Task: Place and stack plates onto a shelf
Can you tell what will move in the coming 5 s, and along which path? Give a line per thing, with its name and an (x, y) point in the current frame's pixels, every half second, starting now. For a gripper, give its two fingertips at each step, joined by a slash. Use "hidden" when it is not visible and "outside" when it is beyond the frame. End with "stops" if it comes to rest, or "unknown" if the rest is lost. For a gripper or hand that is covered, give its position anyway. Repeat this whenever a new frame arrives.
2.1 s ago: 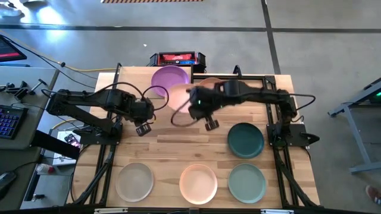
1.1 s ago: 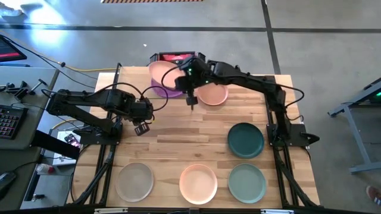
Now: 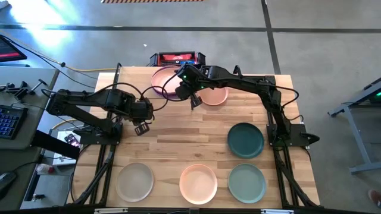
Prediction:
dark teal plate: (246, 140) (246, 140) (246, 140) (246, 140) (246, 140) (246, 140) (246, 140) (246, 140) (246, 138) (243, 133) (239, 128)
robot's right gripper: (180, 92)/(180, 91) (182, 91)/(181, 88) (196, 98)/(195, 96) (214, 128)/(214, 126) (230, 138)/(231, 136) (227, 140)/(229, 138) (225, 143)/(227, 140) (228, 145)/(231, 142) (230, 148)/(233, 145) (234, 146)/(234, 146) (231, 140)/(231, 140)

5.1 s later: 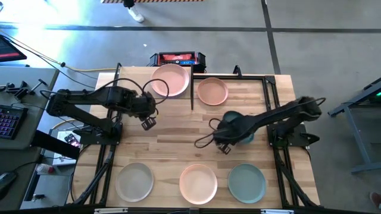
dark teal plate: (238, 127) (234, 115) (213, 114) (212, 110) (208, 111) (199, 118) (194, 122) (193, 122) (192, 121) (193, 119) (194, 117)
robot's left gripper: (149, 111)/(150, 113) (152, 105)/(152, 107) (152, 107)/(155, 109) (157, 107)/(160, 109) (167, 104)/(169, 105) (165, 107)/(167, 108) (164, 115)/(166, 116) (168, 115)/(171, 116) (175, 117)/(178, 118) (176, 117)/(177, 117) (177, 114)/(177, 114)
robot's right gripper: (230, 138)/(230, 138) (229, 128)/(229, 128) (216, 129)/(216, 129) (217, 128)/(217, 128) (220, 127)/(220, 127) (213, 131)/(213, 131) (210, 134)/(210, 134) (208, 134)/(208, 134) (208, 134)/(208, 134) (208, 134)/(208, 134) (206, 131)/(206, 131)

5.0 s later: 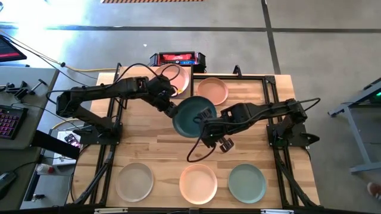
dark teal plate: (194, 117) (190, 116) (183, 102) (176, 84) (169, 75) (168, 75) (170, 77) stops
robot's left gripper: (177, 114)/(177, 114) (175, 107)/(175, 107) (171, 99)/(171, 99) (162, 84)/(162, 84) (149, 69)/(149, 69) (151, 73)/(151, 73) (152, 75)/(153, 75) (152, 74)/(156, 75) (149, 77)/(152, 77) (141, 82)/(145, 83) (143, 100)/(146, 102)
robot's right gripper: (206, 131)/(206, 131) (208, 131)/(206, 126) (209, 123)/(207, 119) (214, 119)/(213, 115) (215, 118)/(214, 114) (215, 118)/(215, 114) (215, 118)/(215, 114) (215, 118)/(214, 114) (215, 118)/(214, 114) (215, 118)/(214, 114) (216, 122)/(216, 118)

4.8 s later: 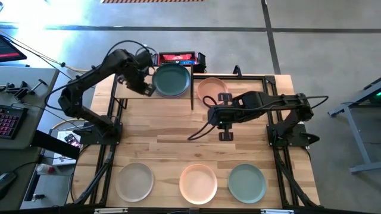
robot's left gripper: (141, 93)/(144, 95) (146, 113)/(149, 115) (142, 137)/(143, 140) (133, 152)/(134, 156) (129, 157)/(129, 162) (129, 165)/(129, 169) (130, 164)/(129, 168) (129, 162)/(129, 166) (130, 162)/(130, 166) (131, 164)/(131, 166) (135, 165)/(135, 165)
robot's right gripper: (216, 121)/(216, 117) (216, 128)/(216, 124) (218, 133)/(219, 129) (216, 140)/(217, 136) (212, 143)/(214, 139) stops

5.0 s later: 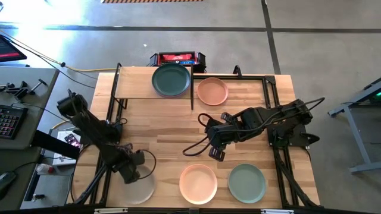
beige plate: (136, 184) (147, 169) (151, 140) (149, 101) (142, 69) (131, 60) (132, 69) (134, 75) (135, 78) stops
robot's left gripper: (135, 165)/(135, 165) (140, 156)/(140, 156) (145, 129)/(145, 129) (140, 100)/(140, 100) (125, 74)/(125, 74) (113, 67)/(113, 67) (114, 76)/(114, 76) (118, 81)/(118, 81) (119, 83)/(120, 83) (120, 85)/(123, 85) (120, 88)/(124, 87)
robot's right gripper: (211, 142)/(212, 138) (210, 140)/(212, 136) (210, 122)/(211, 117) (213, 106)/(214, 102) (214, 101)/(215, 97) (215, 100)/(215, 96) (215, 101)/(215, 97) (217, 102)/(218, 98) stops

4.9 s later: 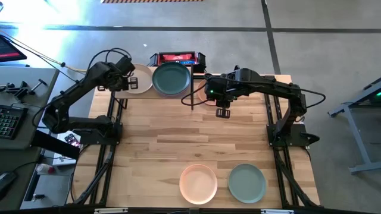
robot's left gripper: (121, 88)/(124, 88) (124, 90)/(127, 90) (127, 92)/(131, 92) (138, 99)/(141, 100) (140, 109)/(142, 110) (136, 112)/(138, 114) (136, 113)/(138, 114) (135, 111)/(138, 112) (135, 108)/(138, 109) stops
robot's right gripper: (218, 102)/(219, 98) (218, 102)/(219, 98) (214, 100)/(215, 96) (210, 100)/(210, 96) (209, 106)/(209, 102) (213, 105)/(213, 101) (216, 102)/(216, 100) (219, 97)/(219, 95) (227, 103)/(228, 100) (224, 103)/(224, 99) (220, 106)/(219, 102)

